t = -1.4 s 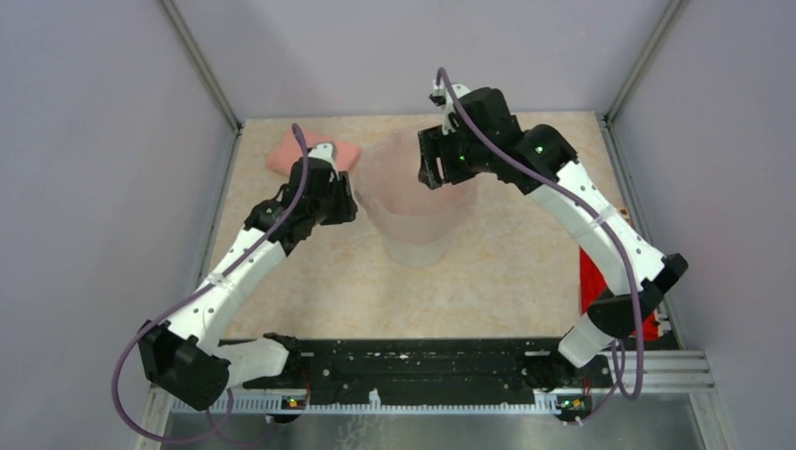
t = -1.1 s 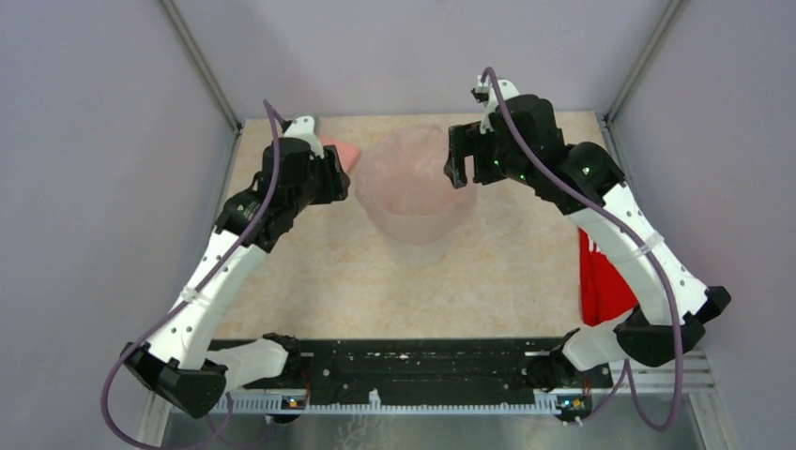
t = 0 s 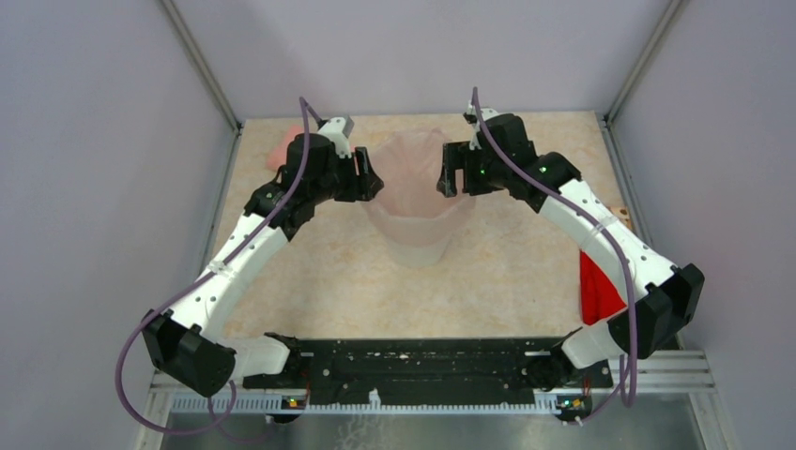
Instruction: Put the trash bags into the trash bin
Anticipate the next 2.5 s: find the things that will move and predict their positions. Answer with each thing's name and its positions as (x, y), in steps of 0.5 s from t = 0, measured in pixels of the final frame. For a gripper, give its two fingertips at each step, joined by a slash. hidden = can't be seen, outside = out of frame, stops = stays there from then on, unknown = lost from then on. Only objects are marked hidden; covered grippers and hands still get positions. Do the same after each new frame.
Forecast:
robot's left gripper: (362, 182)/(382, 183) (355, 171)/(382, 173) (342, 161)/(377, 166) (330, 168)/(366, 174) (328, 176)/(364, 184) (329, 178)/(364, 186)
robot's right gripper: (439, 186)/(470, 181) (438, 171)/(475, 166) (458, 160)/(496, 154) (471, 176)/(508, 170) (477, 180)/(513, 174) (477, 179)/(513, 173)

